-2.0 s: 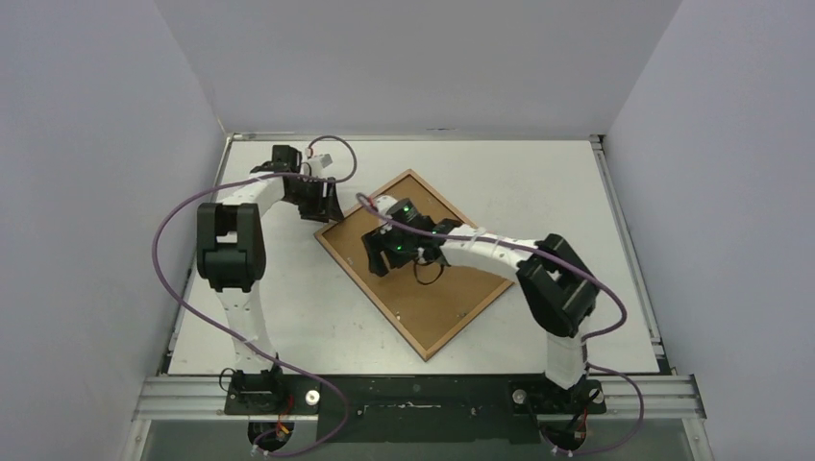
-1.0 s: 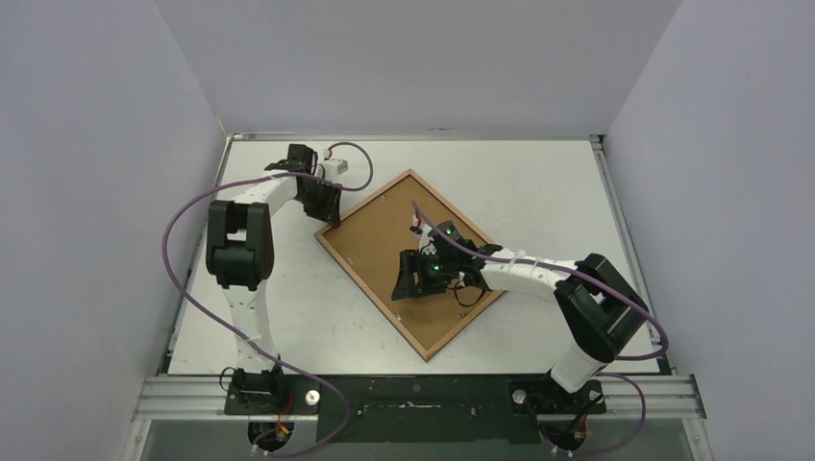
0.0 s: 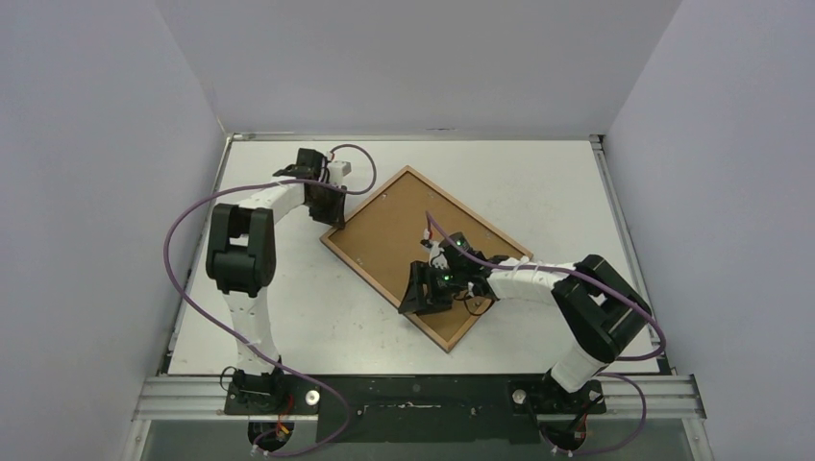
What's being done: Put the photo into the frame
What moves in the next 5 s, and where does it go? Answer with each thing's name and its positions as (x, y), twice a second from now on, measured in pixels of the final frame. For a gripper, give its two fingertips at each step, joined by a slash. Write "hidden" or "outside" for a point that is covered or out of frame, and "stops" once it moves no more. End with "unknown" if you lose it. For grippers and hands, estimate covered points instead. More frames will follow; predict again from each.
robot's right gripper: (400, 311)/(416, 312) (406, 312)/(423, 315) (405, 312)/(421, 316) (401, 311)/(415, 315) (402, 305)/(417, 308) (382, 270)/(398, 269) (365, 252)/(380, 249) (365, 267)/(379, 263) (365, 271)/(379, 268) (362, 270)/(376, 268) (355, 267)/(367, 268)

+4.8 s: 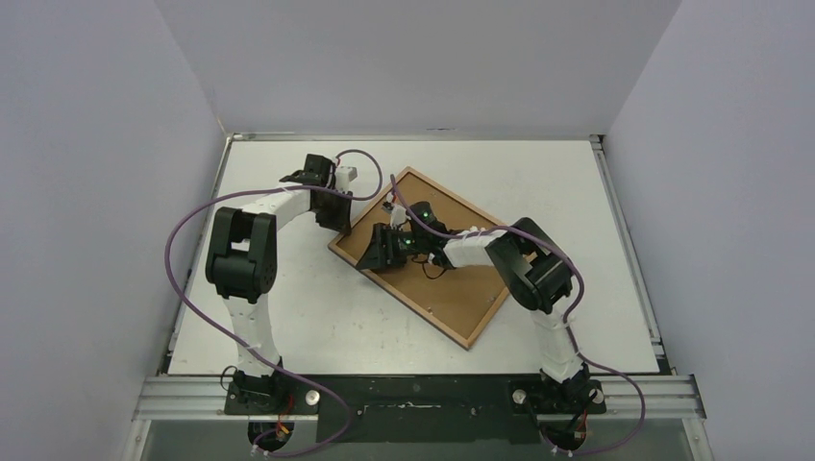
wooden picture frame with brown backing: (436, 250) (439, 250) (442, 247) (443, 249) (443, 251) (443, 251) (443, 252) (446, 255) stops
robot's left gripper: (346, 231)/(351, 232) (348, 233)/(352, 234) (349, 237)/(354, 237) (349, 245)/(355, 244) (351, 218)/(359, 217) (362, 220)/(366, 219) (366, 225)/(369, 224) (367, 232)/(370, 231) stops
robot's right gripper: (357, 268)/(369, 268) (363, 268)/(376, 268) (367, 272)/(380, 271) (398, 220)/(413, 222) (408, 194)/(427, 195) (392, 206)/(409, 209) (375, 206)/(391, 211) (368, 213)/(382, 218) (385, 212)/(399, 218) (377, 219)/(392, 226) (374, 217)/(388, 224)

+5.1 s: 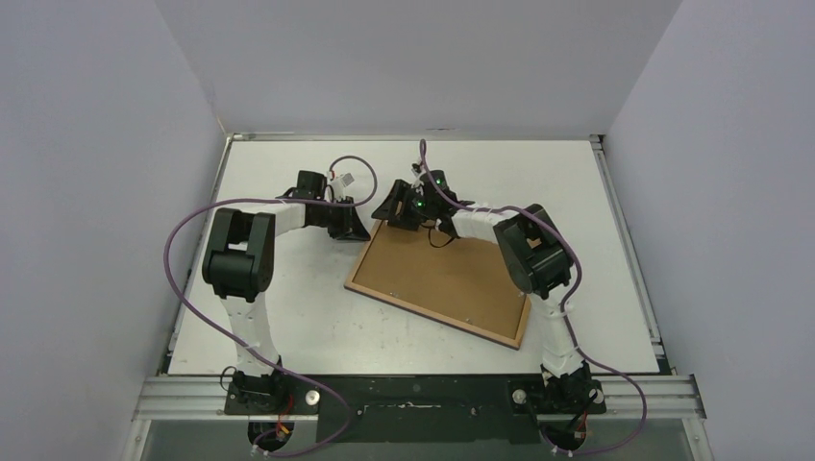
wooden picture frame with brown backing: (450, 259) (450, 259) (451, 259) (452, 260) (452, 260) (452, 260) (453, 259) (454, 255) (453, 247) stops
robot's left gripper: (368, 238)/(370, 238) (368, 238)/(370, 238) (369, 241)/(371, 241) (370, 243)/(372, 242) (370, 243)/(372, 242) (370, 243)/(372, 242) (370, 243)/(372, 242) (370, 243)/(372, 243) (370, 244)/(372, 243) (359, 249)/(362, 248) (325, 205)/(330, 203)
robot's right gripper: (373, 216)/(387, 223) (371, 217)/(386, 224) (368, 218)/(383, 224) (377, 225)/(392, 231) (378, 223)/(392, 229) (376, 221)/(391, 226) (373, 221)/(388, 226) (372, 219)/(387, 226) (368, 217)/(382, 224) (364, 226)/(378, 232) (357, 240)/(376, 238)

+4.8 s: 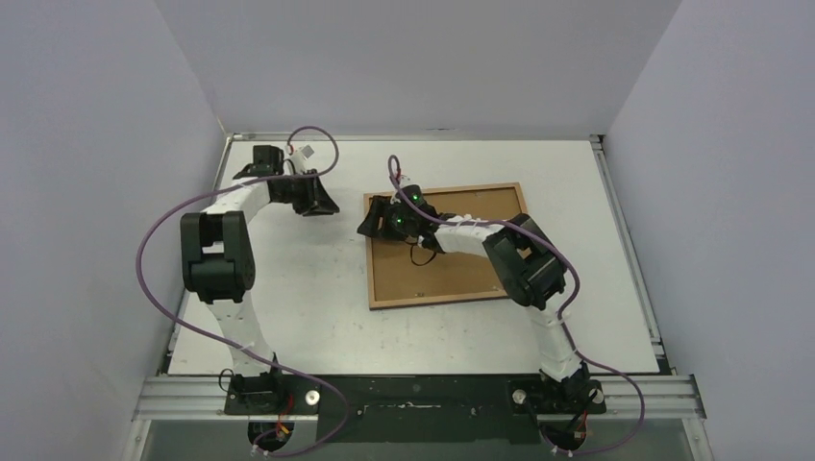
wooden picture frame with brown backing: (448, 243) (448, 244) (446, 247) (446, 247) (446, 247) (448, 258) stops
robot's left gripper: (335, 212)/(339, 210) (324, 205)/(329, 203) (330, 208)/(336, 206) (356, 186)/(363, 185) (368, 194)/(372, 194) (368, 218)/(371, 218) (332, 199)/(343, 198) (292, 164)/(319, 172) (337, 237)/(346, 238) (343, 241)/(351, 241) (352, 241)/(358, 241)
robot's right gripper: (359, 231)/(377, 233) (362, 244)/(374, 243) (368, 270)/(372, 269) (376, 276)/(386, 272) (397, 247)/(412, 245) (387, 249)/(403, 247) (378, 245)/(408, 234) (419, 213)/(445, 221) (382, 234)/(392, 234) (380, 246)/(383, 246) (377, 253)/(380, 253)

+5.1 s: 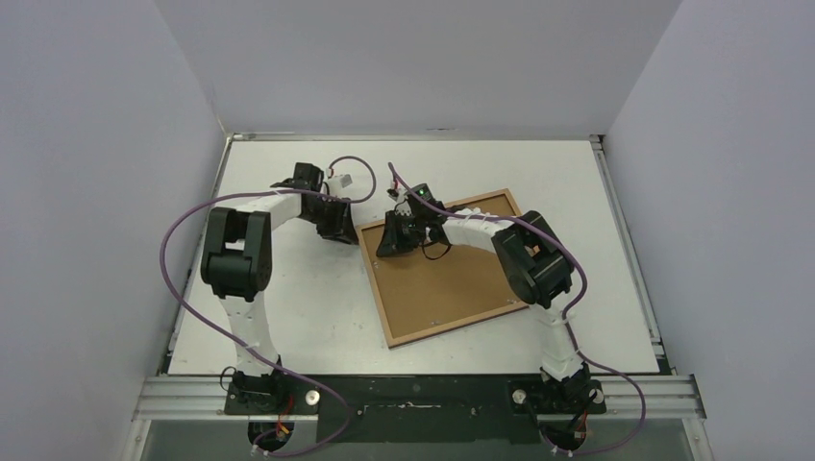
robot's left gripper: (352, 241)/(358, 241) (355, 240)/(360, 240) (358, 236)/(363, 236) (361, 231)/(365, 230) (364, 230)/(368, 229) (366, 230)/(370, 229) (366, 230)/(370, 229) (366, 229)/(369, 229) (360, 221)/(372, 220) (373, 186)/(389, 188) (387, 214)/(393, 215)
robot's right gripper: (377, 254)/(380, 254) (373, 260)/(376, 260) (369, 258)/(375, 259) (374, 252)/(381, 253) (373, 252)/(382, 252) (370, 259)/(379, 258) (368, 259)/(377, 258) (366, 259)/(375, 258) (370, 226)/(386, 227) (416, 225)/(435, 232) (426, 229)/(444, 239)

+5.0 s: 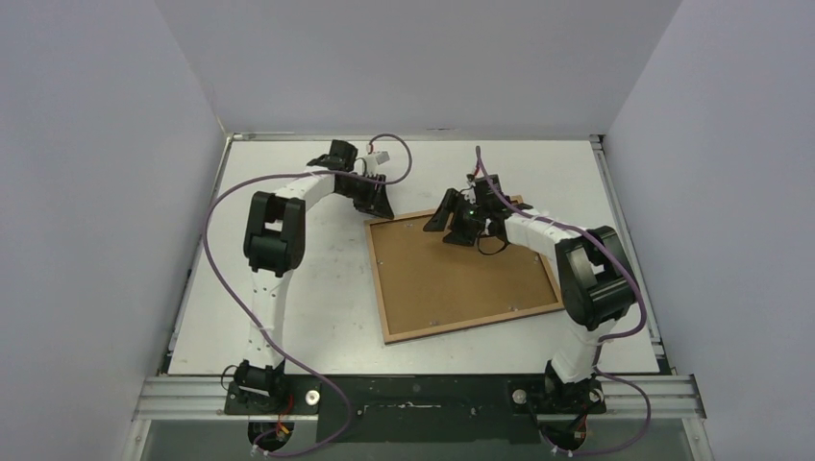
wooden picture frame with brown backing: (458, 265) (458, 269) (458, 245) stops
robot's left gripper: (388, 216)/(393, 217) (382, 232)/(385, 232) (373, 246)/(376, 246) (375, 257)/(378, 256) (378, 256)/(381, 256) stops
robot's right gripper: (426, 229)/(444, 239) (414, 211)/(432, 222) (391, 205)/(408, 214) (399, 227)/(414, 240) (385, 238)/(399, 252) (385, 237)/(399, 251) (385, 236)/(399, 250) (383, 235)/(395, 248) (384, 236)/(396, 249) (381, 242)/(394, 255) (385, 243)/(399, 255)

